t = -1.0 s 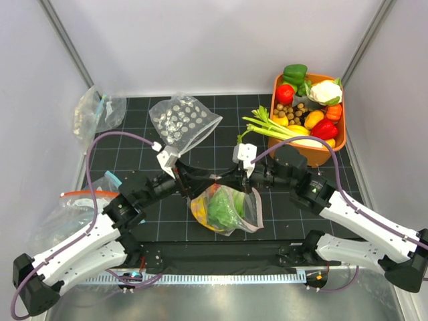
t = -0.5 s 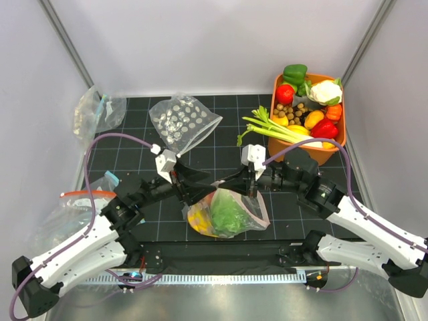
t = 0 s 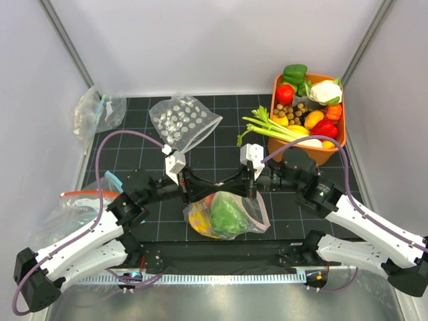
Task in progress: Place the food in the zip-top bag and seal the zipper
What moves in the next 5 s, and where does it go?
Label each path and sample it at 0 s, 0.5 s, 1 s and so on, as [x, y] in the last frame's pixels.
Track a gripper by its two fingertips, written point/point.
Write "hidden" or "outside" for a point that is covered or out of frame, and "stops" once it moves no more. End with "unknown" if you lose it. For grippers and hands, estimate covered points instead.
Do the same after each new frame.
clear zip-top bag with lettuce and bananas: [225, 212] [219, 210] [215, 209] [210, 200] [213, 201] [213, 201] [213, 200] [213, 201] [212, 201] [204, 196] [192, 186]
robot's left gripper: [219, 185]/[219, 187] [212, 179]/[212, 179] [205, 180]/[205, 180] [168, 163]/[168, 163] [170, 158]/[187, 162] [188, 156]/[201, 158] [194, 164]/[207, 160] [203, 166]/[209, 164] [210, 164]/[210, 164] [188, 155]/[188, 155] [159, 153]/[159, 153]
robot's right gripper: [218, 186]/[218, 184] [214, 178]/[214, 176] [213, 178]/[214, 176] [215, 180]/[216, 178] [217, 183]/[218, 181] [217, 183]/[218, 181] [217, 181]/[218, 179] [216, 182]/[217, 180] [215, 183]/[216, 182] [211, 177]/[211, 176] [212, 178]/[212, 177]

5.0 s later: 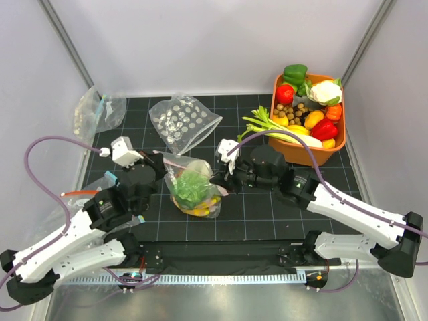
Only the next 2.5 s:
clear zip-top bag with lettuce and bananas: [192, 186] [186, 184] [180, 187] [192, 187] [220, 165] [232, 153]
robot's left gripper: [159, 153]/[159, 153] [151, 152]/[151, 152] [162, 150]/[162, 150] [191, 145]/[191, 145] [218, 123]/[228, 117] [190, 139]/[215, 137]
robot's right gripper: [212, 178]/[212, 177] [222, 181]/[224, 177] [217, 183]/[233, 163] [247, 151]/[273, 145] [266, 144]/[294, 145] [265, 144]/[292, 146]

